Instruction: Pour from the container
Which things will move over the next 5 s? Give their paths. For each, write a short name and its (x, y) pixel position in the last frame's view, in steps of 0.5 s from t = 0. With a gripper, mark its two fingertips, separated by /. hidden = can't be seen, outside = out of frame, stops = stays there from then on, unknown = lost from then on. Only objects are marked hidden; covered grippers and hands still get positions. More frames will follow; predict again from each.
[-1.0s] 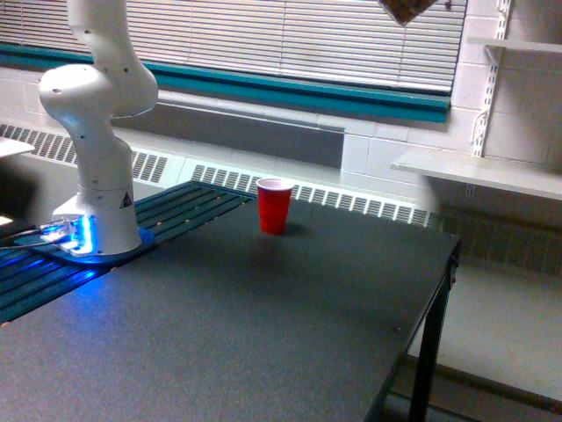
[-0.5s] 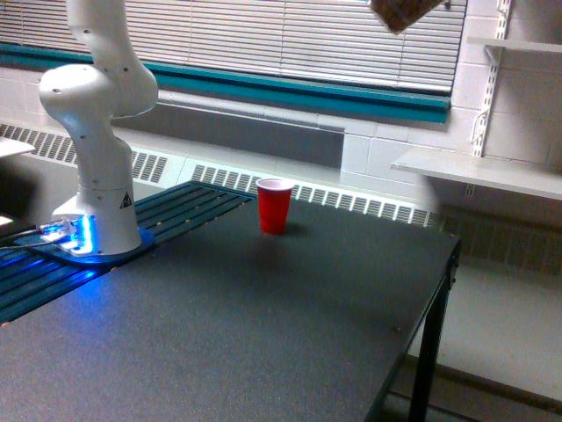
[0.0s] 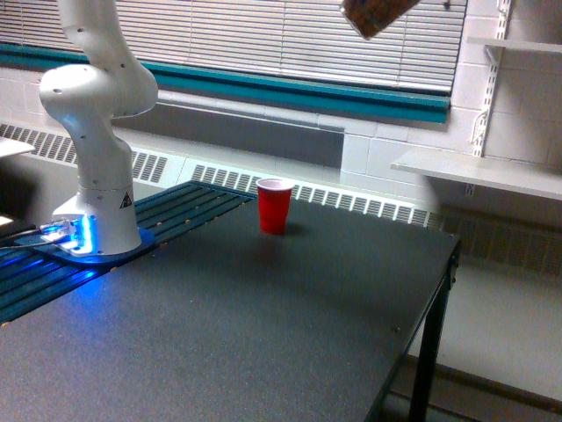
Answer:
clear plastic cup: (382, 5) (358, 4) (335, 18) (297, 51) (262, 79) (249, 65) (252, 78) (254, 94) (250, 102) (246, 110) (244, 119)
gripper: (387, 0)/(389, 1) (362, 5)/(363, 6) (333, 27)/(334, 27) (294, 64)/(294, 65) (257, 93)/(257, 93) (249, 74)/(249, 74) (253, 87)/(253, 87) (255, 104)/(255, 103) (250, 111)/(250, 110) (246, 119)/(247, 118) (244, 128)/(244, 127)

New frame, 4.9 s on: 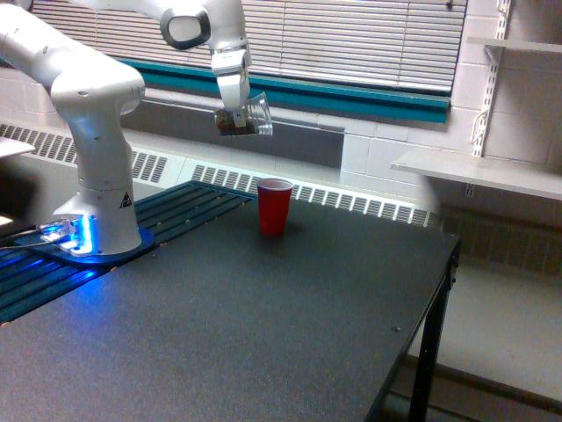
clear plastic cup: (244, 118) (245, 126) (246, 133) (246, 137) (246, 138) (245, 139) (243, 139) (242, 141) (244, 143) (245, 144) (247, 146)
gripper: (244, 126)/(245, 125) (245, 133)/(245, 132) (246, 140)/(247, 139) (246, 144)/(246, 143) (245, 147)/(245, 145) (244, 146)/(244, 145) (240, 146)/(240, 145) (241, 147)/(241, 145) (242, 149)/(242, 148) stops

